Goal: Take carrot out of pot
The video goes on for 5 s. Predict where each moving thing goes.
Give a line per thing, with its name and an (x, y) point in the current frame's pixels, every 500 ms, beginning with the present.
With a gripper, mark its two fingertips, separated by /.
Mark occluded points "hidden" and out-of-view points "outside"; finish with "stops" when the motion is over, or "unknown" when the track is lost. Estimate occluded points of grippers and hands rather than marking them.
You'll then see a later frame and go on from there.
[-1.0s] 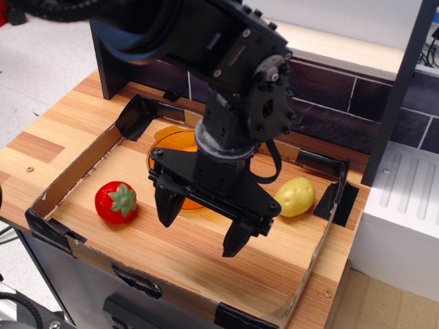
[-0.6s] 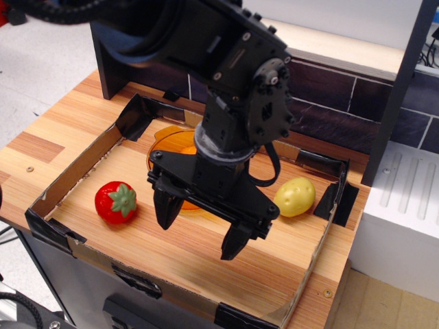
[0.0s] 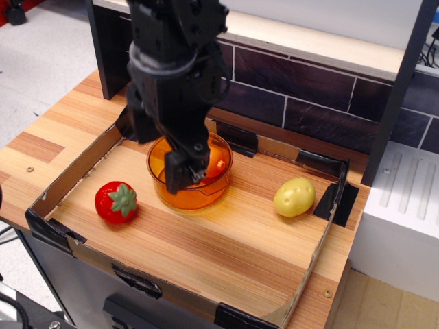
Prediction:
orange toy carrot: (204, 160) (204, 160) (204, 160) (204, 161) (203, 162) (202, 164) (202, 166) (203, 163) (204, 147) (219, 128) (243, 169)
black robot gripper: (143, 143)/(174, 193) (210, 124)/(203, 158) (220, 118)/(199, 150) (212, 127)/(185, 160) (213, 141)/(186, 172) (214, 155)/(186, 185) (211, 161)/(189, 185) (207, 162)/(192, 181) (209, 147)/(193, 166) (222, 130)/(210, 149) (245, 170)/(234, 191)

